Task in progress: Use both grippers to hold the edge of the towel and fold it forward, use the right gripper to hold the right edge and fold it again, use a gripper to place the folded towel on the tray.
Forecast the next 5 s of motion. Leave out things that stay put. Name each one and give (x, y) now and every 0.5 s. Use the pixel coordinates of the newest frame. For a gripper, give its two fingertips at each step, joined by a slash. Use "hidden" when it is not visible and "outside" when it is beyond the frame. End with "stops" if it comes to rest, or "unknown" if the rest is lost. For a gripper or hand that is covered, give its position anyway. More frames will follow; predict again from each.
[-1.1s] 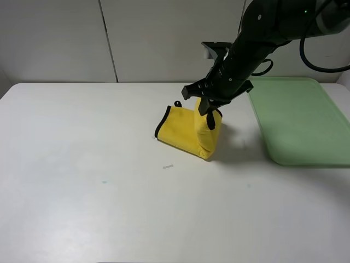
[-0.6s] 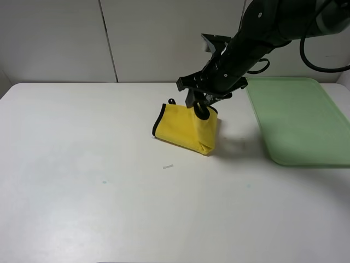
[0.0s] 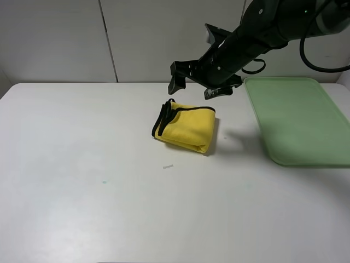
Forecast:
yellow towel with black trim: (185, 127) (185, 127) (185, 127) (185, 127) (185, 127) (198, 124) (227, 116) (252, 120) (277, 124) (303, 128) (304, 128)
black robot gripper: (170, 94)/(206, 99) (181, 109)/(216, 107) (186, 125)/(220, 124) (189, 130)/(214, 130) (194, 132)/(206, 131) (209, 127)/(215, 125) (236, 113)/(241, 111) (256, 112)/(272, 111) (277, 111)/(304, 112) (297, 111)/(335, 112) (308, 99)/(343, 103)

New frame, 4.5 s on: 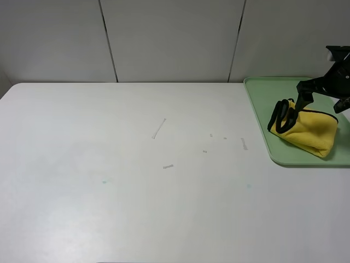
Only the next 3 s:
black robot gripper: (297, 111)/(336, 112) (309, 99)/(343, 102) (319, 89)/(349, 94) (320, 109)/(349, 117) outside outside outside

